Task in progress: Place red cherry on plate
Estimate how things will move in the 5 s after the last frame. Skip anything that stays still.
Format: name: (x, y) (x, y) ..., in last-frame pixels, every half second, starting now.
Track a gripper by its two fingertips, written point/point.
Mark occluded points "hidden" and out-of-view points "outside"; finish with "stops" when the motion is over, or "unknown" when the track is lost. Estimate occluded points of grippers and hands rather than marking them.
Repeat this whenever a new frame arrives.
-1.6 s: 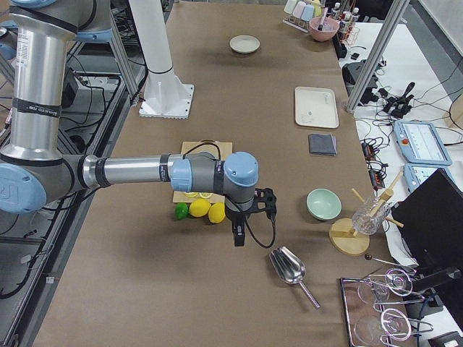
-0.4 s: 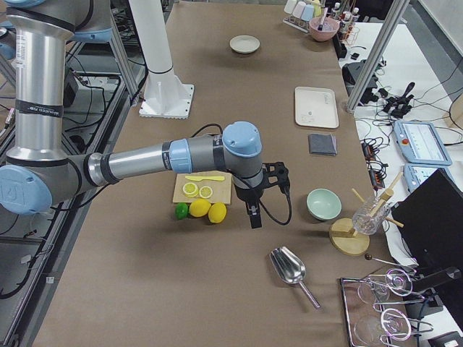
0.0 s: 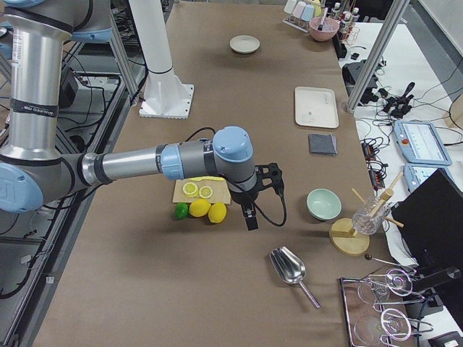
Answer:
cream round plate: (245, 44) (245, 44) (245, 44) (245, 44) (245, 44) (245, 44) (245, 44) (245, 44) (245, 44) (247, 44) (244, 68)
robot's left gripper: outside outside outside outside/(264, 1) (262, 16)/(258, 19) (255, 30)/(251, 32) (250, 36)/(247, 37) (246, 37)/(245, 38) (246, 38)/(246, 38) (250, 39)/(250, 39) (248, 63)/(248, 63)
robot's right gripper: (247, 202)/(253, 227) (246, 200)/(252, 225) (251, 192)/(254, 217) (255, 173)/(255, 195) (254, 161)/(253, 181) stops

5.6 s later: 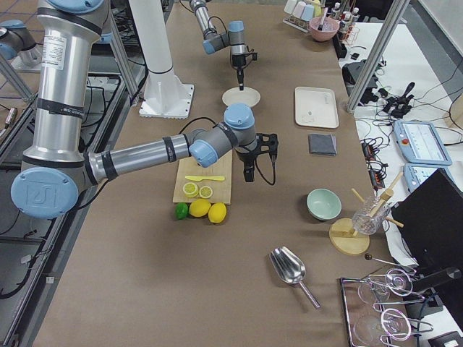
cream round plate: (241, 98) (240, 101) (240, 105) stops
robot's left gripper: (242, 89)/(242, 90) (241, 93)/(241, 93) (240, 92)/(240, 94) (250, 66)/(250, 67) (264, 24)/(263, 25) outside outside outside outside outside outside
robot's right gripper: (252, 159)/(252, 180) (252, 159)/(252, 180) (252, 159)/(251, 180) (253, 155)/(251, 176) (251, 138)/(247, 156) (242, 126)/(238, 141) (230, 128)/(227, 142) (221, 144)/(218, 159) (216, 152)/(214, 167) (213, 155)/(211, 168) (210, 157)/(208, 167)

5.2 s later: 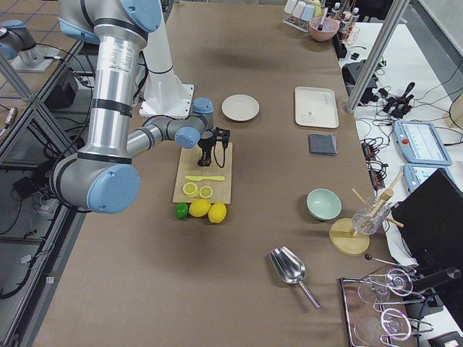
pair of dark red cherries: (204, 162) (204, 162) (209, 147) (215, 130) (224, 116) (235, 105) (241, 102) hidden hidden hidden (242, 103)
robot's left gripper: outside outside outside outside outside outside outside outside outside outside outside/(260, 3)
robot's right gripper: (209, 160)/(208, 166) (209, 160)/(208, 164) (210, 152)/(209, 156) (217, 133)/(217, 137) (228, 109)/(227, 112) (241, 97)/(240, 100) (246, 98)/(243, 104) (251, 99)/(246, 110) (257, 113)/(254, 125) (269, 133)/(269, 148) (258, 174)/(264, 192)

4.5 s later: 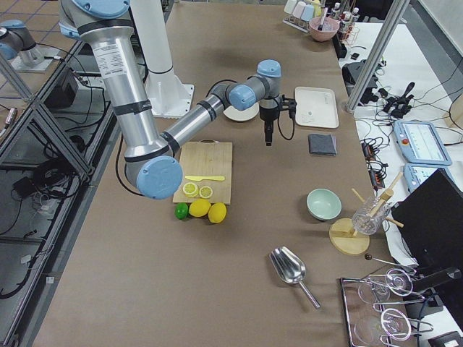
robot's right gripper: (269, 133)/(269, 147) (259, 173)/(265, 191) (228, 228)/(225, 254) (224, 243)/(219, 269) (232, 252)/(230, 280) (227, 264)/(225, 293) (226, 265)/(224, 293) (227, 264)/(225, 292) (230, 260)/(228, 288) (232, 256)/(231, 284) (232, 255)/(231, 283)

